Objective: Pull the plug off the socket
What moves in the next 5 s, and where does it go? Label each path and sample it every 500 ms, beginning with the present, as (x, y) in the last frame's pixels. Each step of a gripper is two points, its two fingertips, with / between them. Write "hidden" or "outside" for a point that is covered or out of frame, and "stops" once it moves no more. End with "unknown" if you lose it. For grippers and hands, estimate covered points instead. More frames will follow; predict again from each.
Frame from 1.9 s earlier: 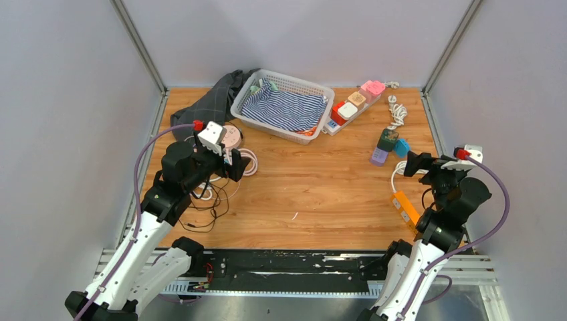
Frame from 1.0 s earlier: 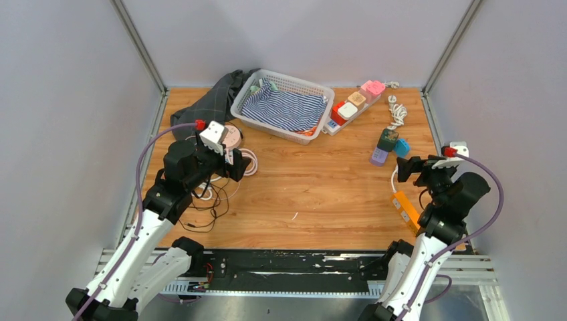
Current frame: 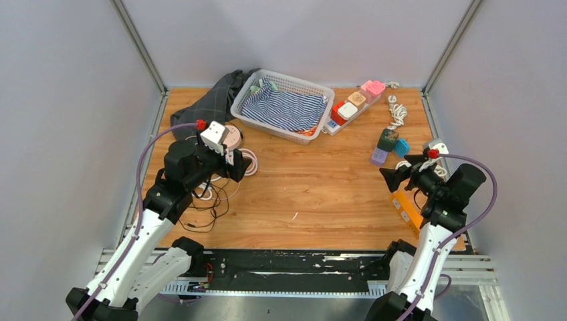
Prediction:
blue plug: (401, 147) (401, 147) (401, 147) hidden hidden hidden hidden hidden hidden hidden (346, 182)
purple power strip: (384, 148) (384, 148) (384, 148) (384, 148) (384, 148) (384, 148) (384, 148) (384, 146) (371, 159) (362, 182) (336, 205)
bundled white power strip cord: (397, 112) (397, 112) (397, 112) (397, 112) (397, 112) (397, 112) (397, 112) (397, 109) (374, 121) (350, 144) (293, 181)
robot's right gripper: (380, 168)/(403, 156) (377, 171)/(398, 160) (372, 170)/(392, 159) (371, 167)/(391, 156) (373, 165)/(395, 157) (366, 161)/(391, 161) (371, 155)/(394, 156) (374, 156)/(385, 157) (368, 170)/(381, 169) (369, 196)/(379, 188) (353, 216)/(354, 204)

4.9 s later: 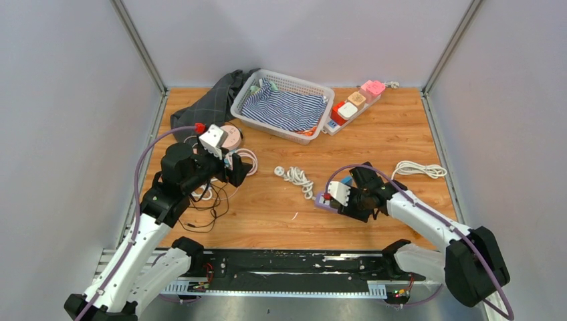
blue plug: (347, 182) (332, 182) (332, 182) (332, 182) hidden hidden hidden hidden (339, 200) stops
purple power strip: (337, 205) (329, 205) (329, 205) (330, 205) (330, 205) hidden (333, 205) (326, 212) (322, 216) stops
dark green cube socket: hidden (330, 198) (330, 198) (330, 198) hidden hidden hidden hidden hidden (322, 208) (322, 208)
bundled white power strip cord: (295, 180) (281, 190) stops
robot's left gripper: (230, 151)/(252, 165) (236, 152)/(256, 170) (255, 155)/(268, 176) (294, 198)/(314, 214) (316, 193)/(341, 205) (320, 194)/(342, 202) (324, 194)/(339, 201) (322, 200)/(333, 212) (318, 201)/(326, 216) (313, 203)/(326, 223) (304, 201)/(321, 220)
robot's right gripper: (354, 216)/(357, 203) (351, 223)/(349, 197) (355, 205)/(361, 177) (350, 192)/(361, 170) (355, 180)/(372, 160) (366, 180)/(386, 165) (366, 180)/(386, 165) (361, 190)/(376, 171) (352, 214)/(357, 190) (349, 220)/(349, 196) (349, 216)/(349, 194)

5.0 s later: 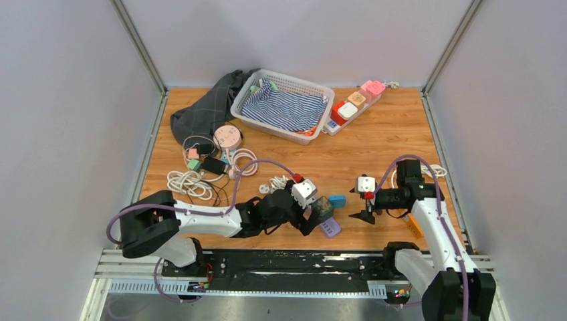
blue plug: (337, 201) (337, 201) (337, 201) (337, 201) (341, 204) (349, 213) stops
purple power strip: (322, 216) (322, 216) (322, 216) (322, 216) (324, 218) (331, 224) stops
dark green cube socket: (322, 208) (322, 208) (322, 208) (323, 208) (326, 210) (333, 216) stops
bundled white power strip cord: (283, 186) (283, 186) (283, 186) (283, 186) (286, 186) (297, 186) stops
robot's left gripper: (304, 201)/(321, 220) (311, 202)/(324, 225) (324, 197)/(334, 214) (320, 200)/(334, 223) (323, 204)/(331, 218) (334, 213)/(339, 228) stops
robot's right gripper: (349, 215)/(349, 192) (346, 214)/(345, 192) (347, 216)/(346, 194) (348, 217)/(346, 195) (348, 217)/(346, 195) (351, 223)/(347, 203) (352, 222)/(350, 210) stops

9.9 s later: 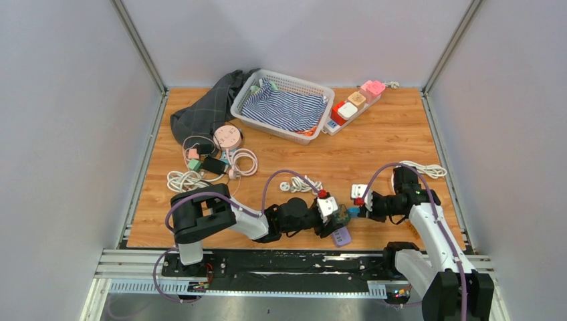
blue plug: (355, 211) (368, 193) (370, 192) (367, 185) (363, 177) (353, 188) (350, 193) stops
robot's left gripper: (338, 211)/(344, 227) (338, 211)/(344, 226) (332, 213)/(340, 234) (324, 212)/(333, 238) (307, 200)/(315, 229) (307, 209)/(314, 234) (316, 211)/(323, 233) (330, 208)/(336, 225) (340, 198)/(346, 208) (345, 197)/(347, 202) (345, 200)/(346, 204)
robot's right gripper: (359, 213)/(360, 209) (374, 197)/(375, 193) (375, 194)/(376, 191) (372, 193)/(374, 189) (367, 180)/(369, 177) (355, 194)/(357, 190) (353, 197)/(354, 193) (351, 199)/(352, 196) stops

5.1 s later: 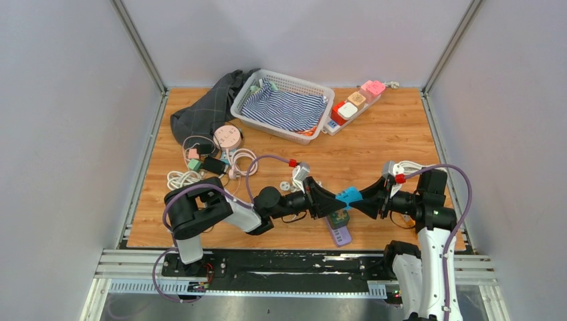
blue plug: (349, 196) (350, 197) (342, 194) (313, 178) (275, 153) (246, 124) (220, 99) hidden hidden (218, 145) (218, 145)
robot's left gripper: (345, 201)/(346, 204) (346, 203)/(346, 205) (341, 201)/(342, 203) (314, 184)/(315, 185) (275, 161)/(276, 161) (245, 131)/(247, 131) (221, 110)/(224, 109) (221, 131)/(225, 131) (216, 135)/(220, 134) (216, 140)/(220, 139) (213, 142)/(217, 141)

